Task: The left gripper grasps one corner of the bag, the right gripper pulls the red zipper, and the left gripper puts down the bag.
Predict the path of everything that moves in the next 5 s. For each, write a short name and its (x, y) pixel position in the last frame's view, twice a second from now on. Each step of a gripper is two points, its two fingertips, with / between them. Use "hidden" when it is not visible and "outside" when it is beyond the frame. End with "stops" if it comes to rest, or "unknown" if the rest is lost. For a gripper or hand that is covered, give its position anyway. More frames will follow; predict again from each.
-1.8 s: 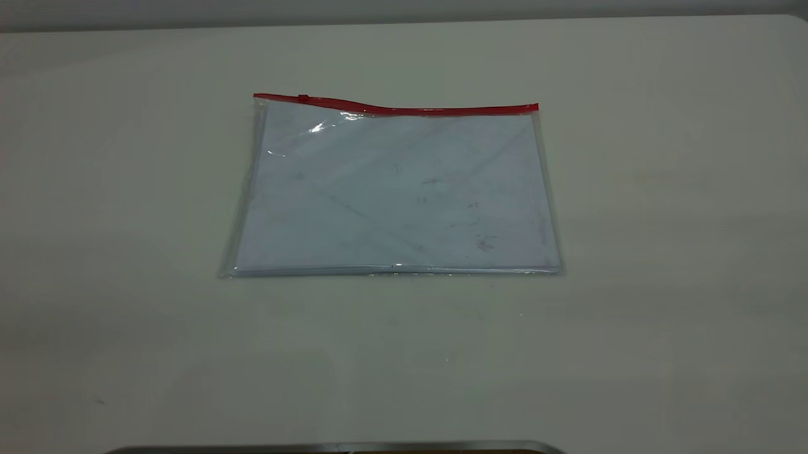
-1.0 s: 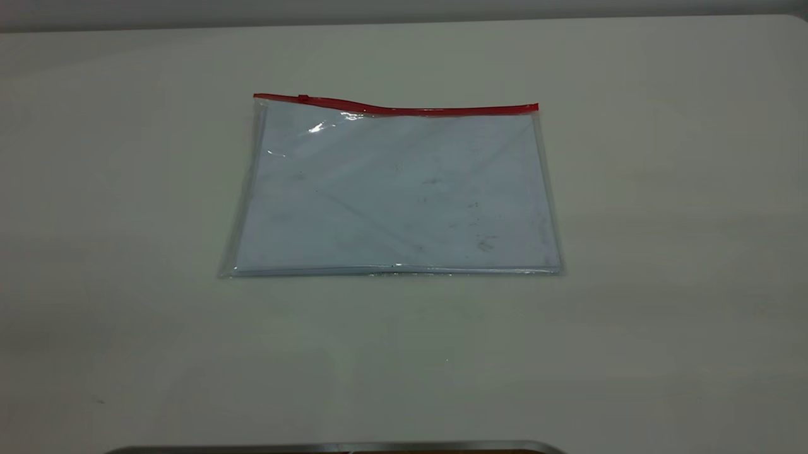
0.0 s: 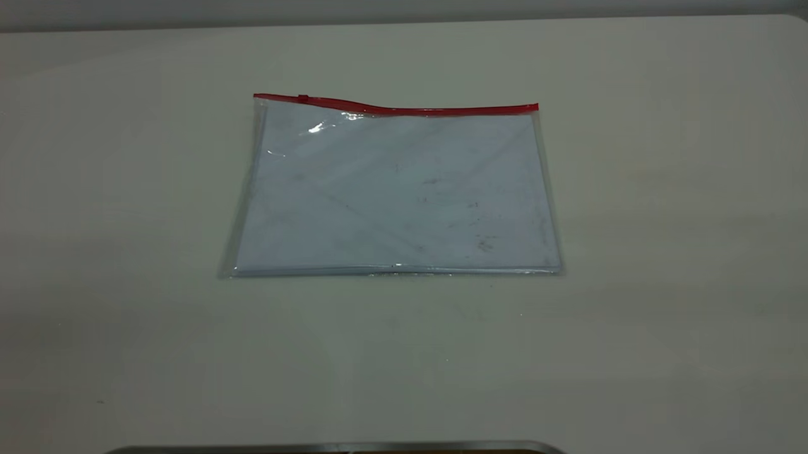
clear plastic bag with red zipper: (395, 188) (395, 188) (395, 188) (395, 188) (395, 188) (391, 182) (390, 176) (402, 176) (412, 180) (419, 185) (419, 185)
robot's left gripper: outside outside outside/(18, 20) (158, 93)/(194, 83) (246, 120)/(276, 110) (280, 127)/(288, 124) (290, 72)/(292, 73) (313, 73)/(313, 76) (328, 78)/(328, 80) (338, 81)/(338, 84) (338, 83)/(338, 86)
robot's right gripper: outside outside outside outside outside outside (524, 2)/outside (381, 23)/(402, 14) (350, 33)/(370, 25) (351, 55)/(371, 46) (356, 54)/(363, 51)

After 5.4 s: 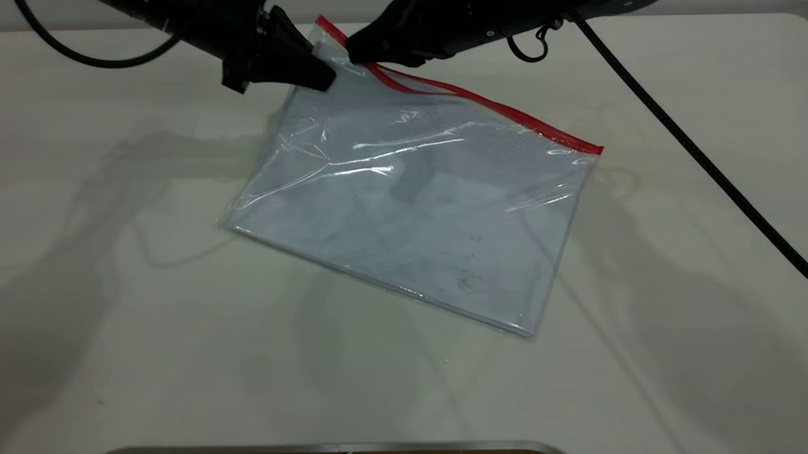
clear plastic bag with red zipper: (418, 185) (357, 166) (330, 155) (296, 130) (258, 93) (235, 55) (240, 52) (294, 93) (370, 169) (383, 183) (396, 197)
robot's left gripper: (332, 74)/(332, 77) (290, 19)/(290, 21) outside outside outside outside outside outside (320, 2)/outside outside outside
robot's right gripper: (355, 50)/(357, 49) (340, 29)/(342, 28) (345, 21)/(346, 20) (348, 15)/(350, 14) (381, 78)/(383, 77) (402, 109)/(404, 107) (415, 128)/(418, 125) outside outside outside outside

